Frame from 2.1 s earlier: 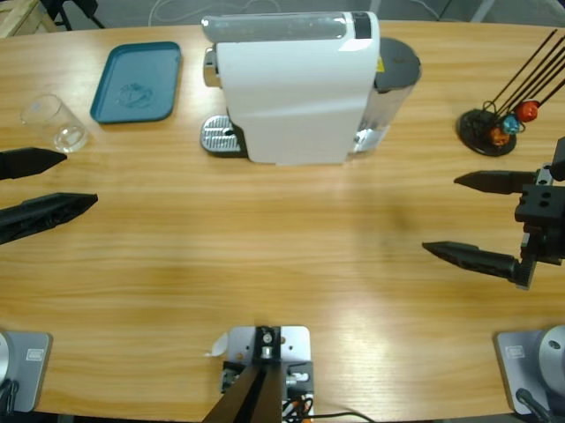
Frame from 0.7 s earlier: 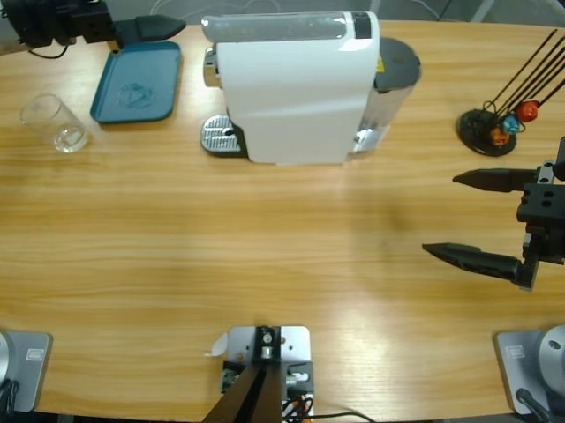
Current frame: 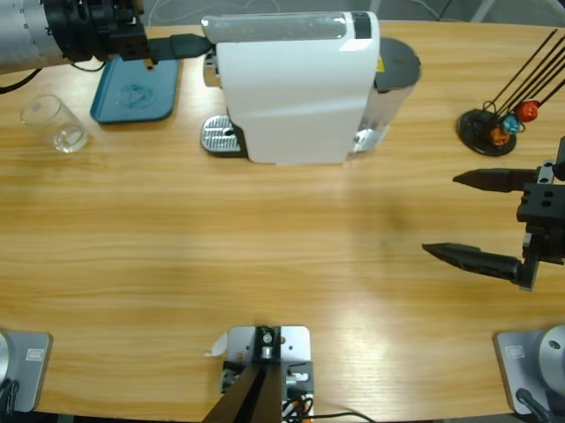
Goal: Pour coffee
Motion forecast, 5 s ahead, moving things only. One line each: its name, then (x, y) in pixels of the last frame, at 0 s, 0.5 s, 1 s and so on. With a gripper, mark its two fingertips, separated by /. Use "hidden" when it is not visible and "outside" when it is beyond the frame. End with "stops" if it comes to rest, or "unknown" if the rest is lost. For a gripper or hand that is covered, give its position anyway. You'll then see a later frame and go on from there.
silver coffee machine lever: (274, 27) (274, 27) (274, 27) (274, 27) (275, 24) (299, 13) (336, 7) stops
robot's left gripper: (193, 38)/outside (174, 55)/outside (174, 19)/outside (177, 16)/outside (179, 8)/(179, 8) outside outside (12, 11)/(56, 0) outside/(6, 97) outside/(33, 162) outside/(40, 167)
robot's right gripper: (454, 251)/(478, 186) (453, 255)/(475, 189) (452, 255)/(474, 190) (448, 256)/(469, 192) (448, 257)/(469, 192) (448, 259)/(469, 194) (448, 260)/(469, 194) (451, 258)/(471, 192) (472, 192)/(506, 146) (526, 124)/outside (554, 116)/outside

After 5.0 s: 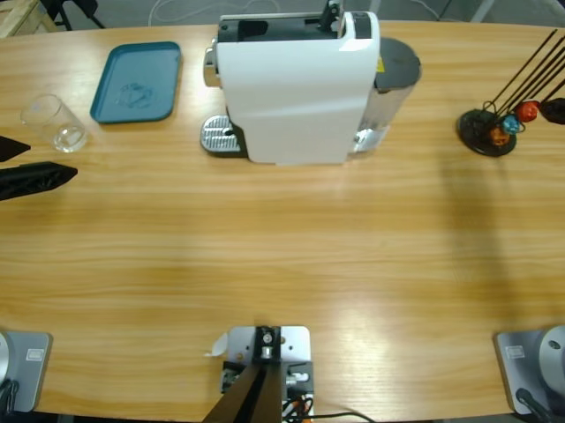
robot's right gripper: (554, 116)/outside (534, 113)/outside (528, 120)/outside (522, 118)/outside (529, 120)/(556, 125) (523, 123)/(551, 127) (529, 123)/(540, 125) (532, 124)/(537, 124) (552, 118)/(552, 118) (529, 115)/outside (520, 110)/(562, 117)

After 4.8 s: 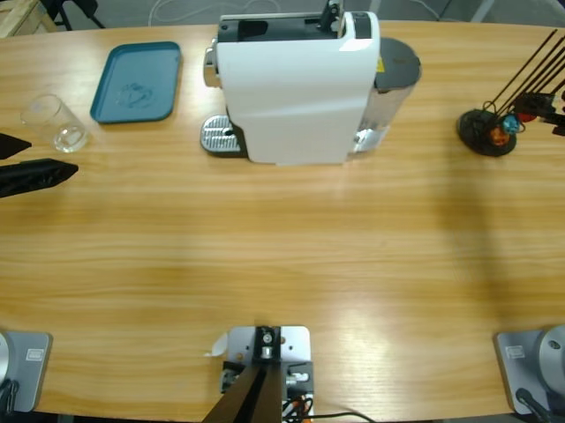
red coffee capsule: (527, 111) (527, 111) (527, 111) (525, 108) hidden hidden (410, 121) (212, 85) (226, 26) (236, 10) (247, 12)
robot's right gripper: (523, 110)/outside (522, 112)/(557, 118) (533, 120)/(533, 120) (534, 119)/(534, 119) outside outside (463, 114)/(463, 114) (240, 69)/(240, 69) outside outside (268, 3)/(268, 3)

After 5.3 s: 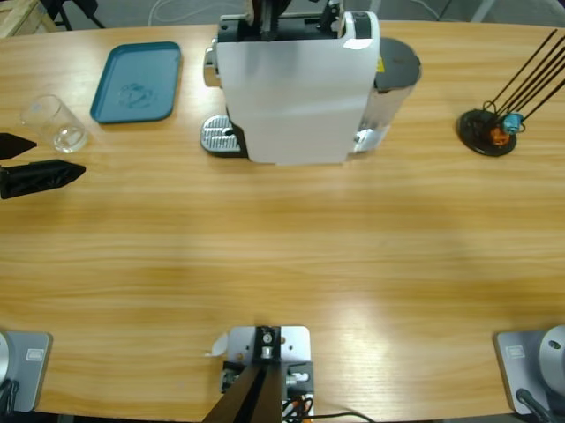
silver coffee machine lever: (340, 7) (340, 7) (340, 7) (340, 7) (340, 7) (338, 7) (334, 6) (328, 6) (318, 7) (303, 10) (287, 14)
robot's right gripper: (276, 1)/(276, 1) (276, 10)/(276, 10) (274, 33)/(275, 10) (248, 44)/outside outside outside outside outside outside outside (258, 11)/(258, 11)

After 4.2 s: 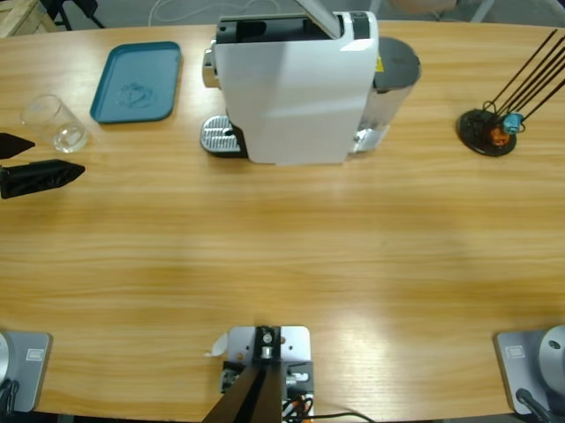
silver coffee machine lever: (313, 7) (297, 11) (280, 16) (271, 21) (273, 26) stops
robot's left gripper: (1, 138)/(50, 165) (1, 138)/(50, 165) (1, 138)/(50, 165) (1, 138)/(50, 165) (2, 139)/(50, 166) (2, 138)/(52, 164) outside/(8, 93) outside/(31, 101) outside/(27, 101) outside/(51, 96) (14, 115)/(64, 107)
robot's right gripper: outside (262, 6)/(262, 6) (258, 13)/(258, 13) (253, 31)/(253, 31) (249, 39)/(249, 39) (373, 92)/(426, 22) (449, 174)/(484, 118) (471, 191)/(503, 135) (480, 186)/(511, 129) (478, 187)/(510, 131) (470, 187)/(502, 132)

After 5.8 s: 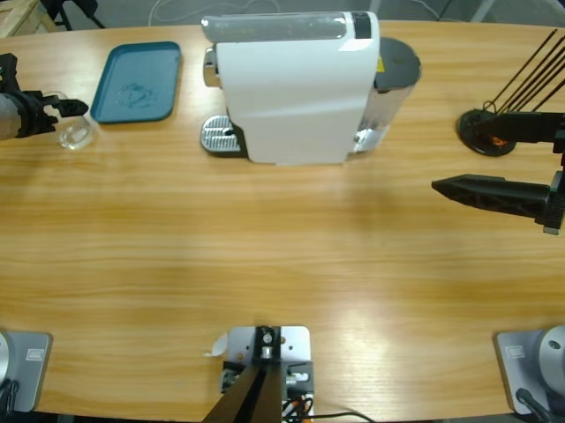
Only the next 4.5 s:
clear glass cup: (63, 120) (111, 112) (161, 103) (190, 106) (206, 112) stops
robot's left gripper: (42, 111)/(66, 107) (80, 104)/(101, 107) (153, 88)/(172, 100) (178, 83)/(196, 95) (199, 90)/(217, 105) (196, 88)/(227, 114) (192, 89)/(223, 115) (172, 89)/(204, 115) (106, 81)/(146, 105) (119, 80)/(159, 89)

